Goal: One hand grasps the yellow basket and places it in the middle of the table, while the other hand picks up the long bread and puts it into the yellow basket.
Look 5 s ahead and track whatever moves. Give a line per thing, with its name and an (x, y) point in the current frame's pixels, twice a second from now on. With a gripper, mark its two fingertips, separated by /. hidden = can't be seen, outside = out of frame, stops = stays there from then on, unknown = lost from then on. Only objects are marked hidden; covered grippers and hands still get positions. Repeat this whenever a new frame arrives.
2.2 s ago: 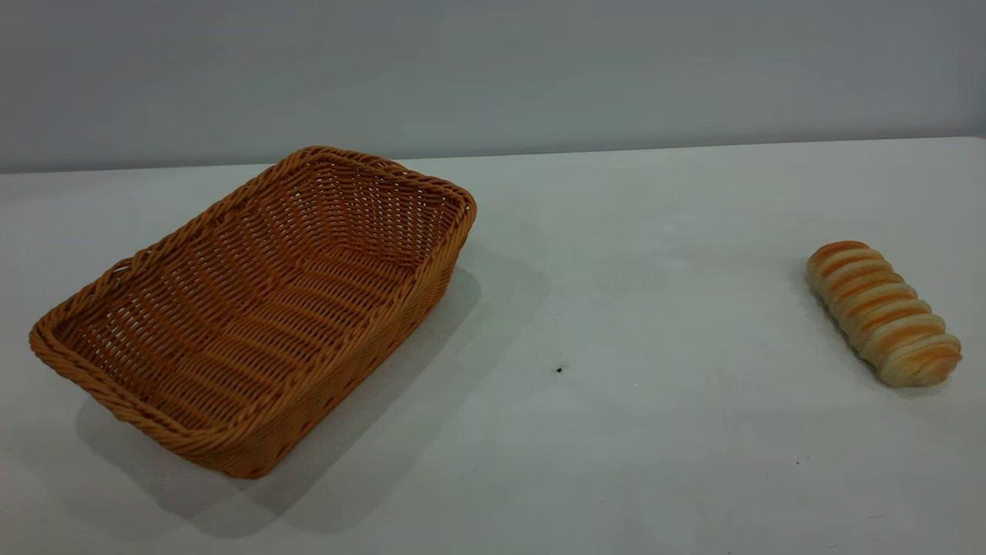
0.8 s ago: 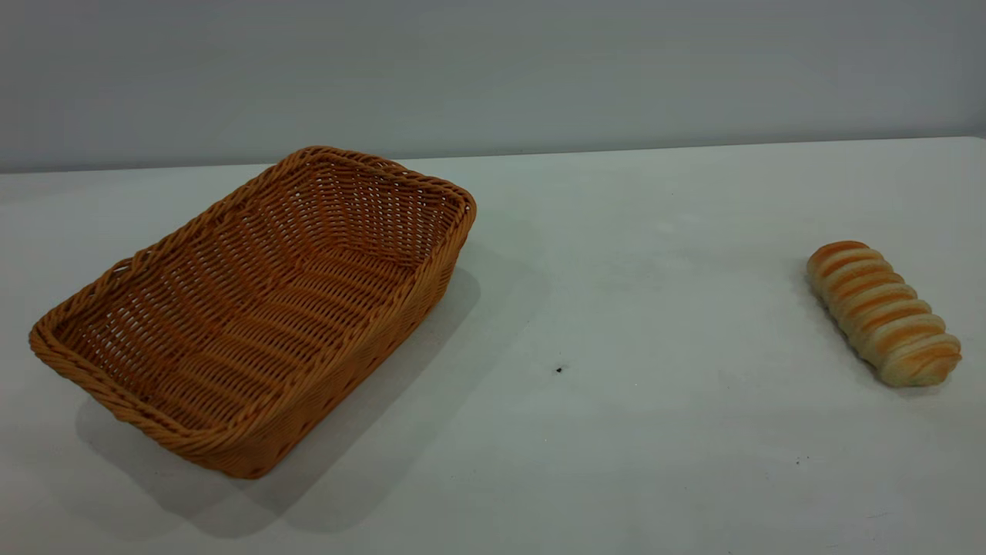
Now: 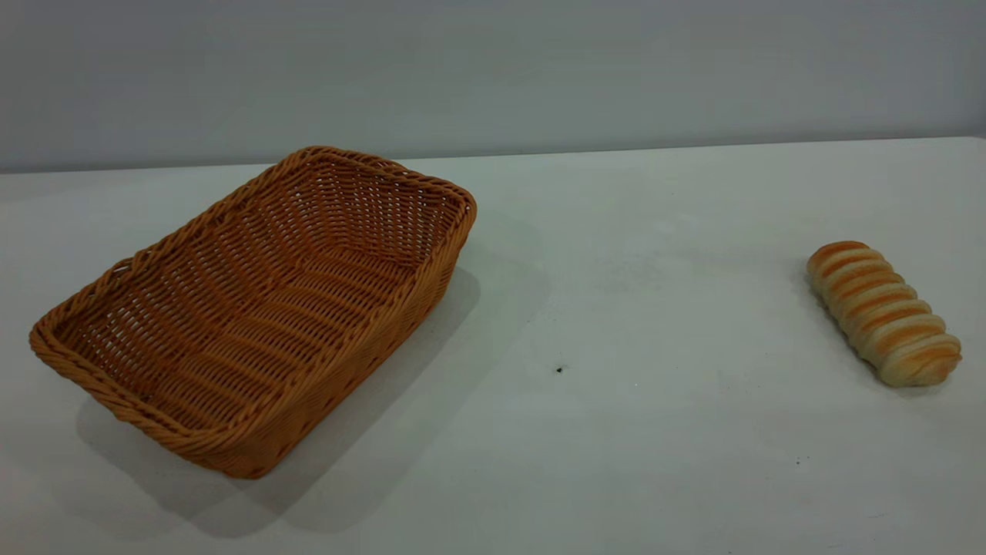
yellow-brown wicker basket: (262, 308) (262, 308) (262, 308) (262, 308) (264, 307) (272, 304) (279, 300) (317, 297) (369, 294) (420, 291) (445, 308)
robot's left gripper: outside outside outside outside (10, 357)/(81, 322) (71, 389)/(137, 357) (104, 407)/(166, 378) (153, 405)/(195, 384) (168, 343)/(184, 335) (216, 302)/(231, 297) (256, 337)/(270, 334)

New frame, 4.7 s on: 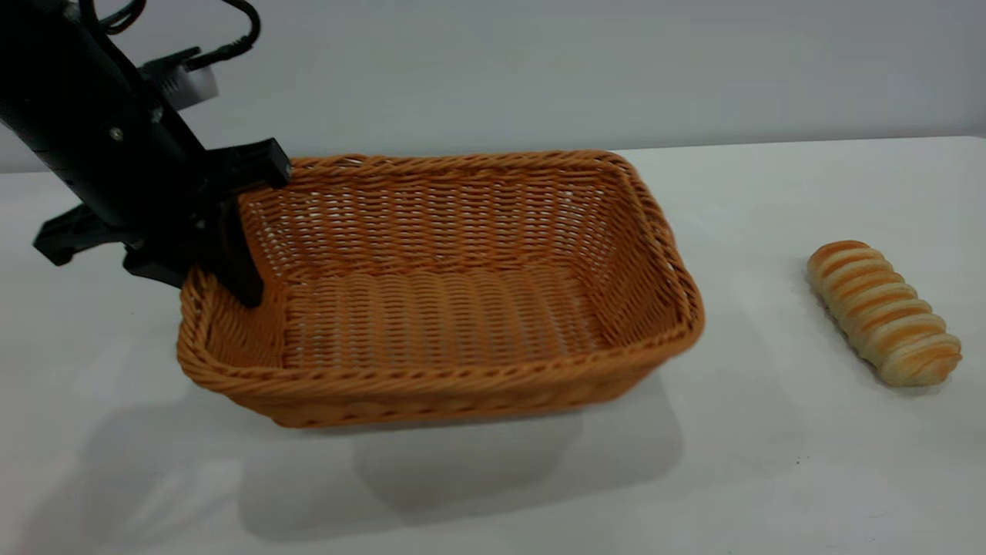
yellow-brown wicker basket: (439, 290) (449, 319) (453, 333) stops
robot's left gripper: (242, 300)/(256, 296) (262, 346)/(275, 343) (249, 354)/(301, 341) (220, 249)/(293, 231) (142, 22)/(216, 2) (140, 21)/(214, 0) (143, 32)/(217, 8) (143, 35)/(217, 11) (143, 44)/(218, 21) (143, 54)/(217, 33) (143, 56)/(217, 36)
robot's right gripper: outside outside outside outside outside (926, 220)/outside (842, 248)/(928, 223) (862, 271)/(944, 259) (840, 307)/(913, 300) (831, 328)/(899, 320) (858, 314)/(925, 300)

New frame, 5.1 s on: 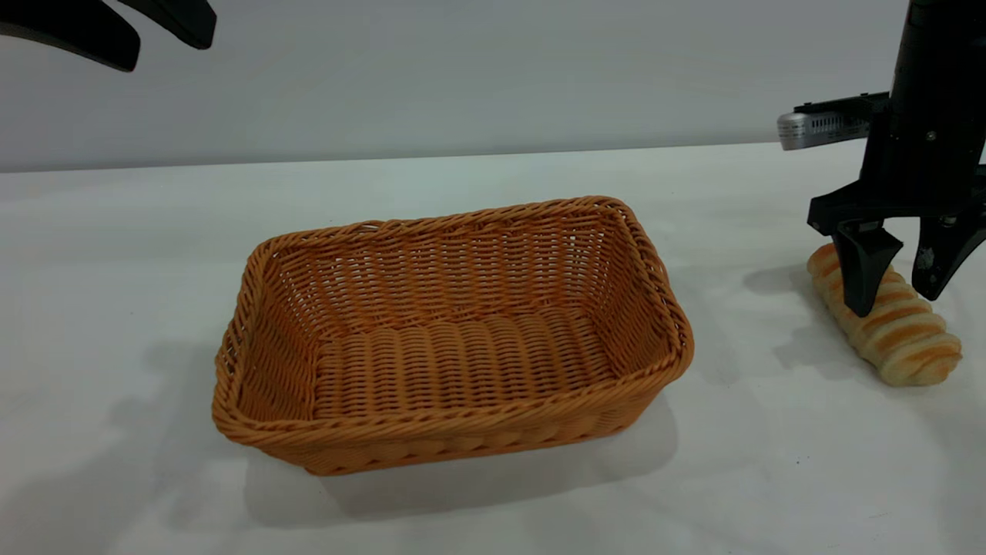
long striped bread: (883, 313) (883, 313) (884, 316) (882, 316) (879, 310) (870, 222) (722, 176) (489, 271) (429, 359) (430, 373) (430, 373)
robot's left gripper: (143, 56)/(217, 36) (142, 63)/(216, 43) (142, 65)/(216, 45) (142, 66)/(216, 47) (142, 67)/(216, 49) (142, 65)/(216, 49) (142, 65)/(216, 49) (142, 67)/(216, 51) (142, 67)/(215, 51) (129, 46)/(202, 37) outside
robot's right gripper: (863, 314)/(930, 299) (881, 314)/(947, 299) (869, 337)/(934, 326) (880, 337)/(920, 330) (898, 333)/(903, 332) (901, 235)/(906, 235) (756, 172)/(760, 171) (481, 272)/(486, 270) (437, 342)/(453, 329) (434, 357)/(487, 311) (552, 172)/(594, 145)

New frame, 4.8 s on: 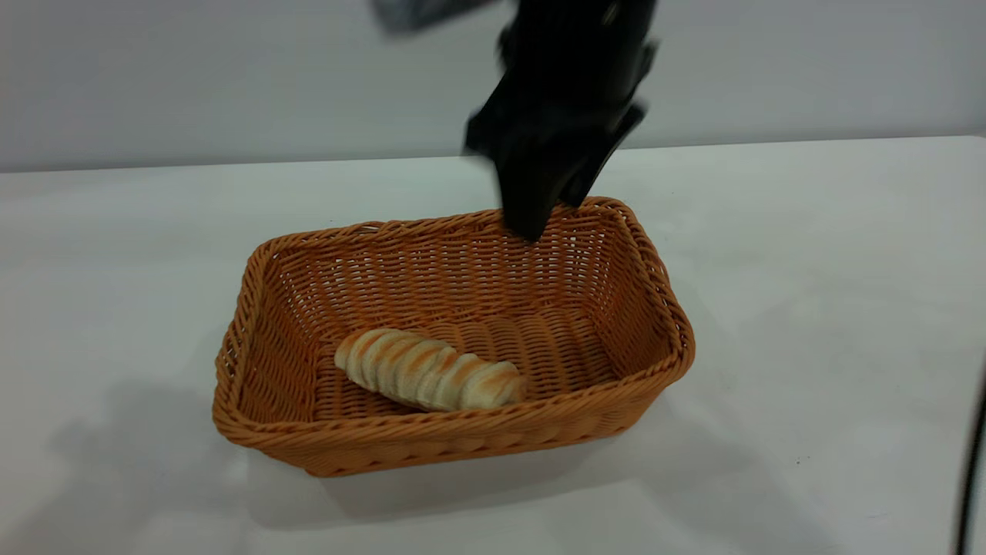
robot's right gripper: (515, 245)/(557, 214) (615, 49)/(660, 26) outside outside outside outside outside outside outside outside outside

